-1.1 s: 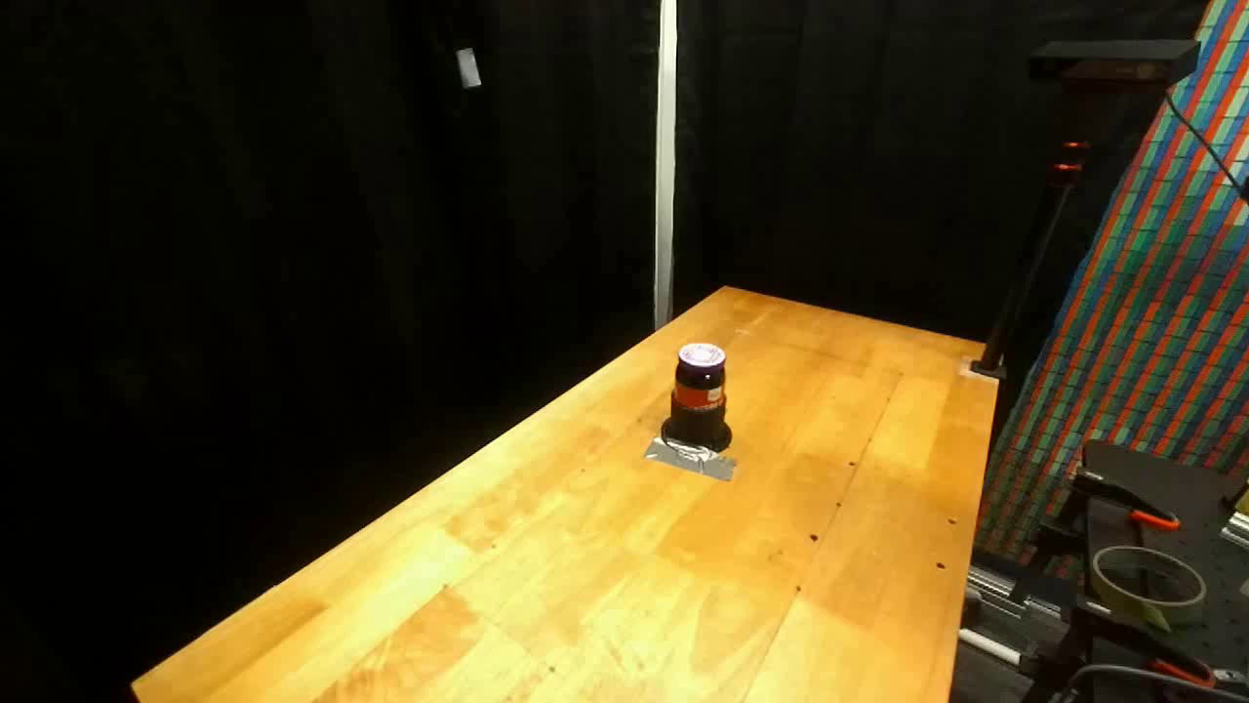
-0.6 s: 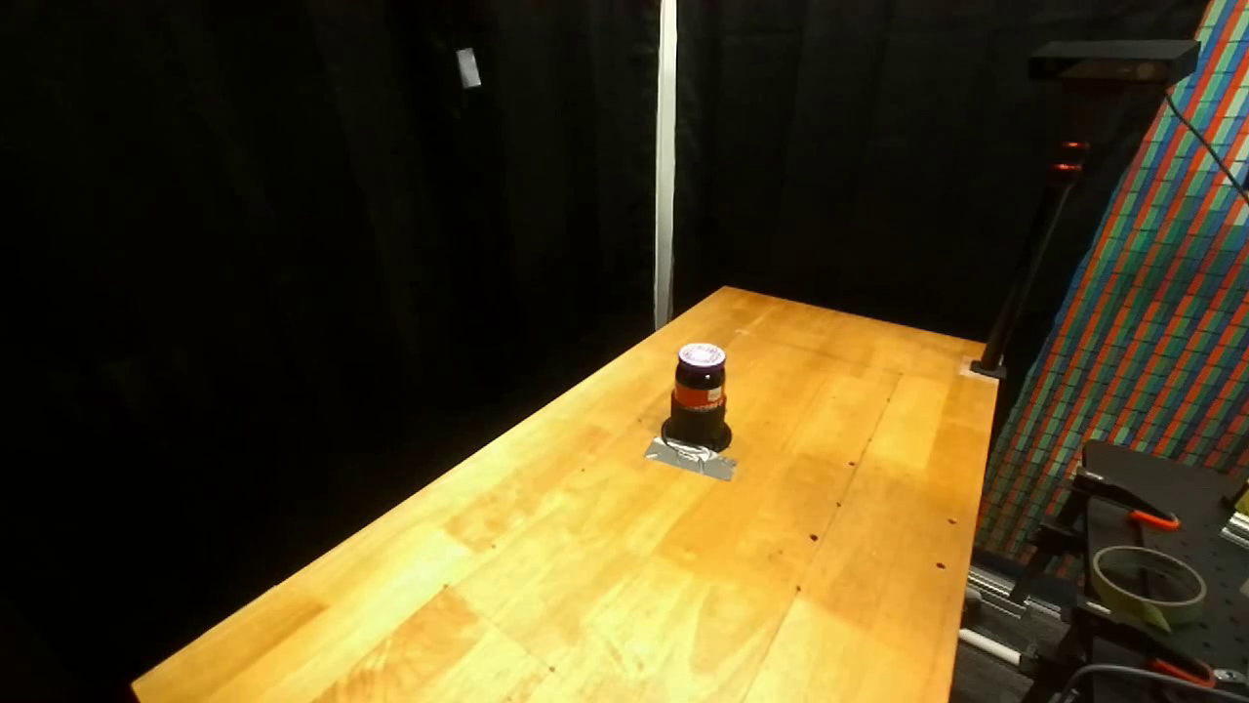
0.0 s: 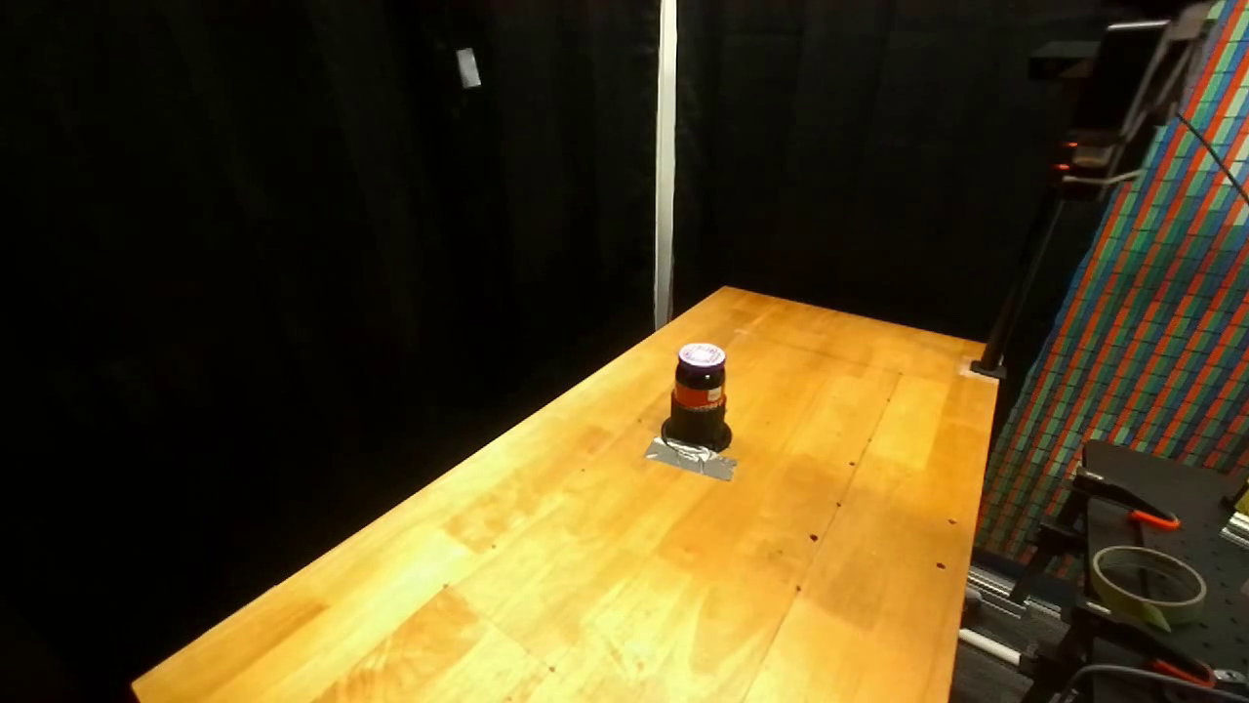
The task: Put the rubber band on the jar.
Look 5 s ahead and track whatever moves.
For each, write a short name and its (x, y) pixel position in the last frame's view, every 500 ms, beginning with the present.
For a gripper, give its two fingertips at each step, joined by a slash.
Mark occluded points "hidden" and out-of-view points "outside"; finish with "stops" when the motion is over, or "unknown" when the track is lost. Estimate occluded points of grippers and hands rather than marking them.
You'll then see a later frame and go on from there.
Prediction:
thin tan rubber band: (1103, 178) (872, 241) (740, 304) (700, 329) (699, 339) (701, 351) (705, 363) (724, 368) (722, 379) (715, 378) (711, 377)
gripper: (1118, 176)/(1081, 197) (892, 224)/(844, 259) (761, 301)/(712, 323) (724, 324)/(675, 345) (722, 332)/(675, 353) (714, 344)/(668, 364) (727, 359)/(680, 380) (762, 365)/(716, 388) (762, 382)/(729, 400) (750, 395)/(744, 398) (739, 399)/(738, 400)

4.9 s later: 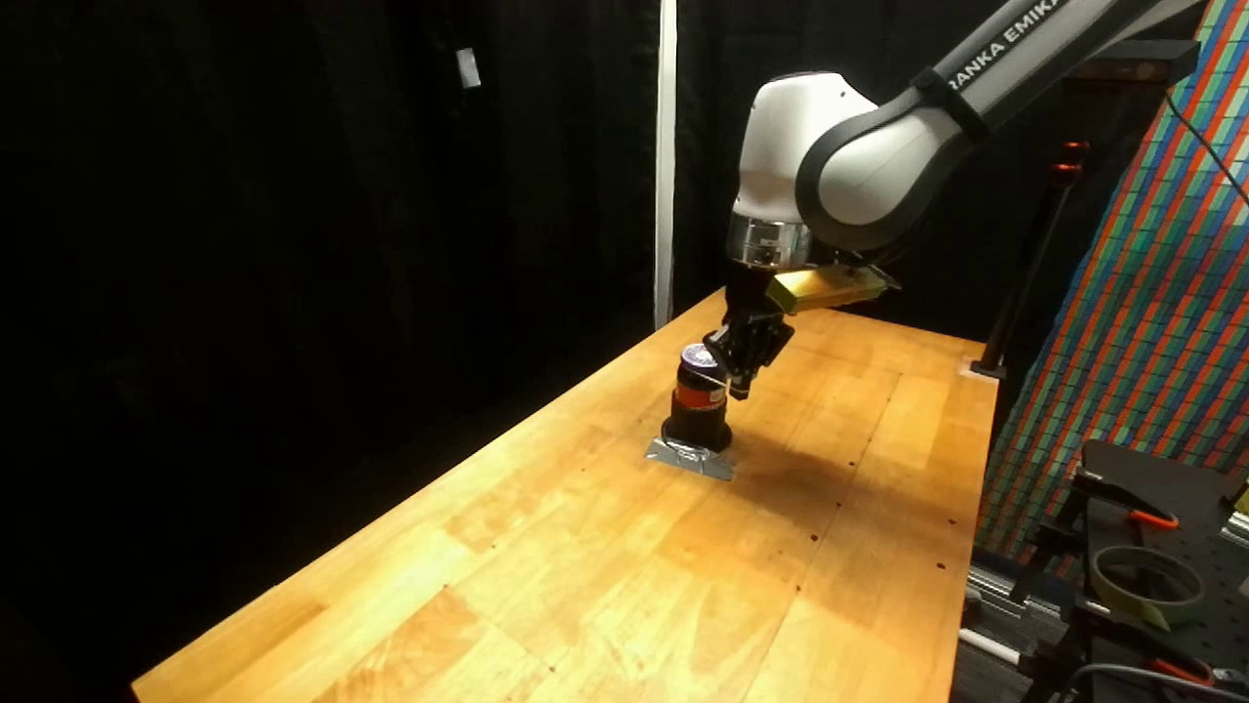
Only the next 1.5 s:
gripper: (738, 396)/(737, 396) (736, 396)/(736, 396) (728, 364)/(727, 364) (730, 351)/(729, 351)

